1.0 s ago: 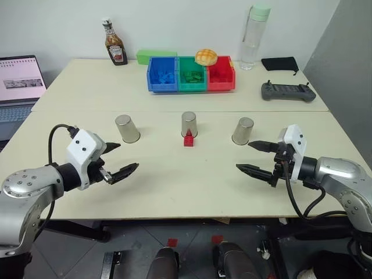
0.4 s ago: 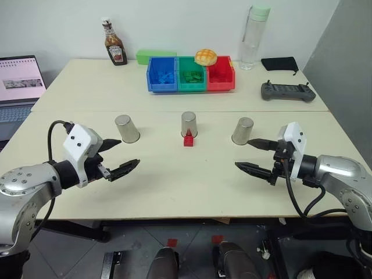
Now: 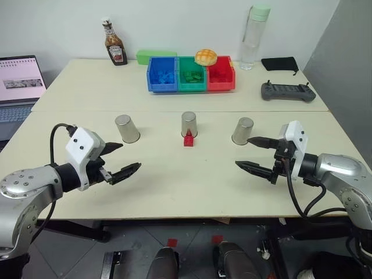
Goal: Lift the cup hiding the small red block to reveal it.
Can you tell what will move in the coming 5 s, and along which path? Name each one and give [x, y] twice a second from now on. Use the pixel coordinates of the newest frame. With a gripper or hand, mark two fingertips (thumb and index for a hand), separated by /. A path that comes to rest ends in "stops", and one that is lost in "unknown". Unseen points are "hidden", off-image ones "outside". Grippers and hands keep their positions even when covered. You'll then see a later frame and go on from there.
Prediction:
small red block: [188, 141] [188, 141] [188, 141] hidden hidden hidden hidden hidden hidden hidden [136, 131]
steel cup: [189, 124] [189, 124] [189, 124] [172, 120] [156, 116] [131, 127] [131, 127] [131, 127] [132, 126] [134, 126] [122, 108]
steel cup: [127, 129] [127, 129] [127, 129] [145, 130] [163, 132] [194, 127] stops
left gripper: [123, 145]/[141, 164] [122, 145]/[141, 163] [125, 146]/[144, 164] [125, 145]/[144, 163] [126, 144]/[144, 162] [123, 143]/[141, 160] [123, 136]/[142, 149] [123, 129]/[144, 138] [126, 124]/[146, 128] [128, 123]/[147, 126] [116, 106]/[135, 108]
right gripper: [246, 140]/[235, 162] [249, 139]/[237, 162] [246, 142]/[235, 164] [246, 142]/[234, 164] [245, 141]/[234, 163] [243, 139]/[231, 162] [228, 140]/[218, 164] [214, 140]/[206, 165] [202, 141]/[195, 167] stops
hand on the left: outside outside [202, 118]/[179, 103] [182, 117]/[162, 103] [163, 116]/[146, 102] [142, 132]/[119, 114] outside outside outside outside outside
hand on the right: outside outside outside outside [156, 128]/[162, 140] [184, 125]/[187, 136] outside outside outside outside outside

